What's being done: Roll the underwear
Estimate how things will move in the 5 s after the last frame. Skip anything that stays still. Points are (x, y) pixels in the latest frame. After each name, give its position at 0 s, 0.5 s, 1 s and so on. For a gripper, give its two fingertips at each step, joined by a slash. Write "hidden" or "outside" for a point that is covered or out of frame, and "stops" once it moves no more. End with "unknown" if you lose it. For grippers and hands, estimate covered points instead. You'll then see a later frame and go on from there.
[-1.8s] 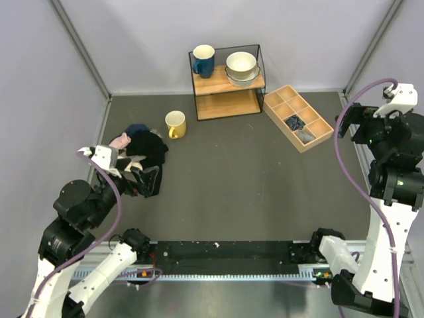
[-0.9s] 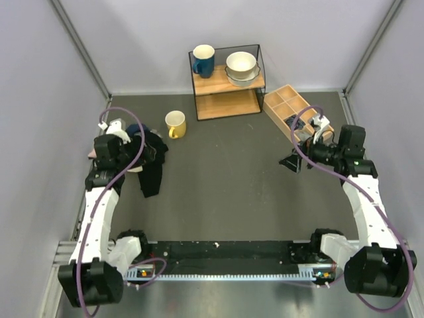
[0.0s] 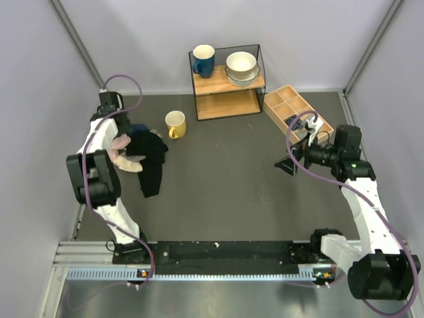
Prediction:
pink underwear with navy trim: (120, 144) (120, 134) (156, 118) (243, 162) (235, 178) (226, 191) (229, 184) (232, 175) (231, 173) (231, 173) (234, 182)
robot's left gripper: (116, 134)/(126, 132) (120, 131)/(120, 131) (137, 93)/(137, 93) (237, 140)/(237, 140) (194, 173)/(198, 172) (184, 166)/(191, 168) (168, 164)/(178, 169) (168, 164)/(178, 168) (169, 164)/(178, 168) (170, 164)/(179, 169) (193, 179)/(201, 182)
robot's right gripper: (274, 163)/(286, 150) (274, 164)/(286, 151) (272, 165)/(284, 151) (273, 166)/(285, 151) (273, 168)/(284, 153) (252, 184)/(258, 173) (247, 182)/(250, 178) (242, 142)/(244, 139) (248, 179)/(247, 164) (250, 198)/(248, 193) (258, 229)/(252, 220)

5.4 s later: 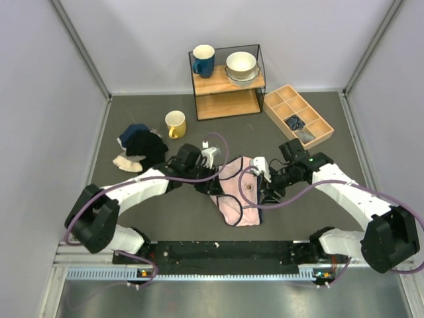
pink underwear with navy trim: (237, 191) (235, 193) (233, 193) (233, 193) (232, 193) (231, 191) (229, 187) (228, 185) stops
robot's left gripper: (220, 192)/(224, 194) (207, 200)/(210, 201) (214, 168)/(224, 173) (238, 150)/(246, 158) (235, 153)/(241, 159) (236, 156)/(236, 156) (222, 150)/(222, 150) stops
robot's right gripper: (260, 202)/(259, 191) (259, 197)/(260, 187) (261, 191)/(265, 181) (265, 185)/(269, 176) (265, 185)/(269, 176) (264, 187)/(269, 178) (245, 159)/(250, 154) (238, 154)/(243, 151) (239, 151)/(245, 148) (239, 151)/(244, 149) (242, 153)/(242, 153)

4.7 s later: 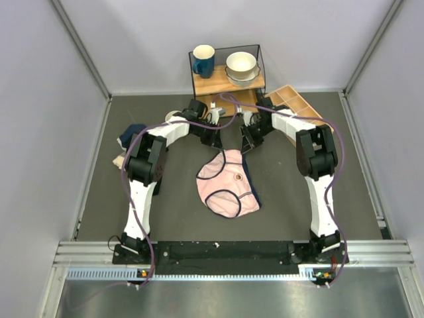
pink underwear with navy trim: (228, 184) (229, 182) (228, 179) (228, 187) (229, 192) (230, 194) (233, 197) stops
robot's left gripper: (222, 148)/(222, 148) (223, 147)/(223, 147) (222, 143)/(222, 143) (226, 164)/(226, 164) (231, 187)/(231, 187) (234, 196)/(234, 196) (234, 209)/(234, 209) (231, 199)/(235, 201) (214, 176)/(217, 177) (216, 181)/(217, 181) (202, 198)/(202, 198)
robot's right gripper: (242, 153)/(242, 153) (241, 149)/(241, 149) (242, 148)/(242, 148) (249, 166)/(249, 166) (254, 182)/(254, 182) (257, 193)/(257, 193) (259, 200)/(260, 199) (257, 199)/(257, 198) (251, 200)/(251, 200) stops

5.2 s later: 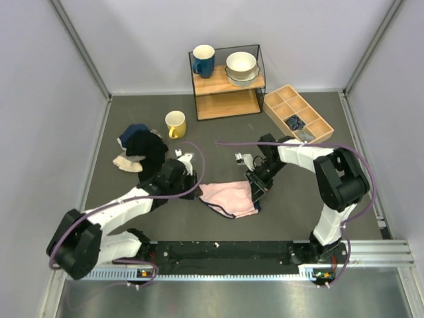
robot's left gripper: (199, 192)/(202, 193) (174, 170)/(194, 175) (176, 174)/(193, 181) (205, 188)/(211, 190) (230, 192)/(233, 193) (239, 202)/(240, 202) (236, 191)/(239, 191) (205, 172)/(210, 174) (214, 189)/(218, 193) (222, 191)/(226, 194) (233, 190)/(234, 190)
robot's right gripper: (253, 201)/(253, 200) (251, 201)/(250, 192) (250, 222)/(243, 213) (248, 218)/(245, 214) (246, 215)/(246, 215) (247, 214)/(247, 214) (243, 201)/(243, 201) (241, 192)/(241, 192) (243, 189)/(243, 188) (246, 189)/(246, 185) (246, 188)/(247, 183)

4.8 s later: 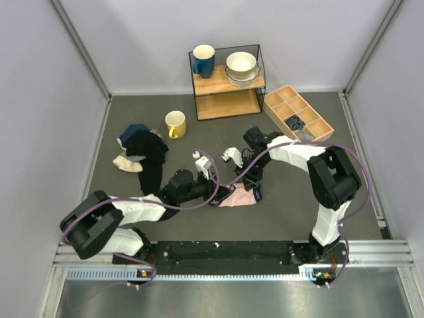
robot's left gripper: (230, 189)/(232, 191) (239, 189)/(239, 189) (236, 198)/(236, 198) (237, 194)/(237, 194) (238, 194)/(238, 194) (233, 191)/(234, 191) (223, 179)/(227, 179) (209, 179)/(215, 182) (191, 181)/(207, 183) (196, 207)/(207, 204) (206, 189)/(208, 189)
robot's right gripper: (246, 189)/(247, 184) (247, 188)/(248, 183) (246, 186)/(247, 181) (249, 183)/(249, 177) (250, 189)/(250, 188) (250, 192)/(251, 187) (246, 193)/(246, 188) (247, 175)/(250, 166) (247, 180)/(249, 170) (244, 181)/(245, 170) (244, 182)/(244, 171)

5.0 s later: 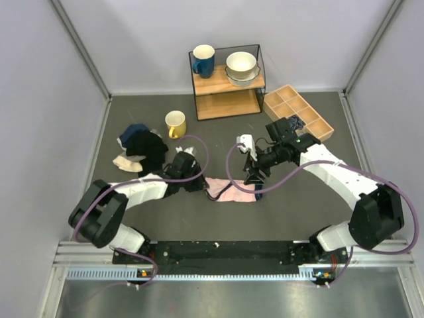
pink underwear with navy trim: (233, 190) (233, 180) (234, 178) (235, 177) (234, 177) (235, 178) (239, 188) (240, 188) (239, 187) (239, 186) (237, 184)
robot's left gripper: (206, 186)/(208, 186) (212, 167)/(213, 167) (211, 157)/(217, 158) (189, 143)/(204, 147) (201, 176)/(211, 189) (221, 208)/(225, 225) (236, 213)/(238, 228) (241, 204)/(245, 218) (245, 211)/(245, 211) (238, 207)/(238, 207) (237, 201)/(237, 201)
robot's right gripper: (244, 182)/(244, 171) (250, 194)/(247, 176) (259, 204)/(248, 186) (257, 197)/(248, 187) (254, 193)/(251, 191) (253, 196)/(253, 196) (251, 210)/(251, 210) (249, 211)/(249, 211) (249, 211)/(249, 210) (253, 184)/(252, 179) (256, 205)/(252, 199)

